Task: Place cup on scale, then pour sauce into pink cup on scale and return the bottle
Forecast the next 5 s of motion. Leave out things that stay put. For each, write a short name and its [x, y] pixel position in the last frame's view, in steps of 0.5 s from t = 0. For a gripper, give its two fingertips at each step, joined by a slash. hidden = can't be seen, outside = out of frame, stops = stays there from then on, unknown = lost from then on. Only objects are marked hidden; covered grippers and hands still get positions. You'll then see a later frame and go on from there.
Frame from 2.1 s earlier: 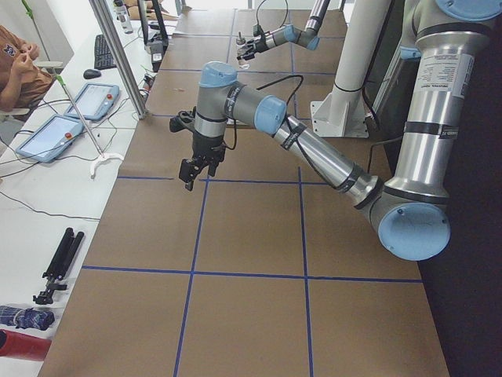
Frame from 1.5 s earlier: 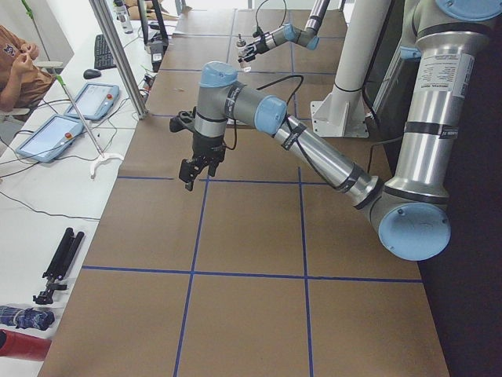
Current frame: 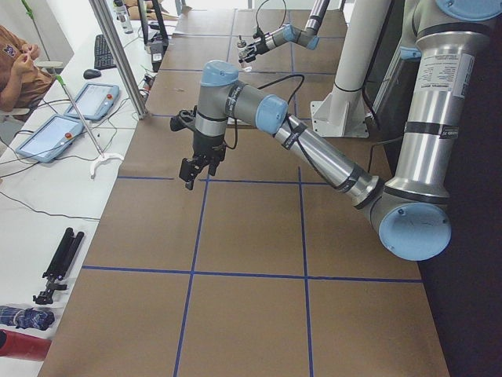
robot's right gripper: [240, 62]/[240, 56] [240, 63]/[240, 56] [241, 63]/[241, 55] [241, 63]/[241, 54] [241, 62]/[242, 53] [243, 63]/[244, 53] [246, 64]/[246, 54] [251, 60]/[250, 51] [258, 54]/[257, 45] [263, 43]/[261, 34] [260, 30]/[258, 21]

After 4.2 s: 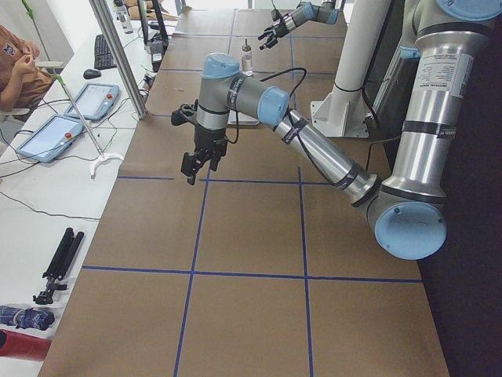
robot's left gripper: [191, 184]/[212, 171] [191, 183]/[212, 171] [191, 183]/[212, 171] [192, 182]/[213, 170] [194, 186]/[214, 173] [198, 197]/[218, 182] [198, 237]/[217, 215] [197, 281]/[216, 256] [197, 286]/[213, 260] stops
robot's right gripper: [260, 50]/[259, 41] [263, 39]/[261, 31] [257, 24]/[255, 15] [250, 13]/[247, 5] [245, 0]/outside outside [257, 0]/outside [257, 3]/outside [256, 7]/outside [255, 10]/[256, 4] [253, 10]/[253, 5]

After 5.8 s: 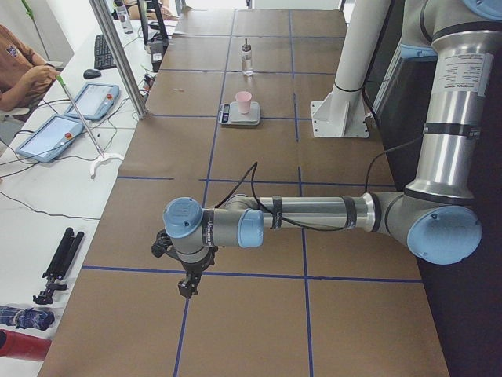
robot's left gripper: [195, 291]/[211, 265] [195, 288]/[209, 261] [193, 277]/[207, 250] [191, 271]/[205, 244] stops

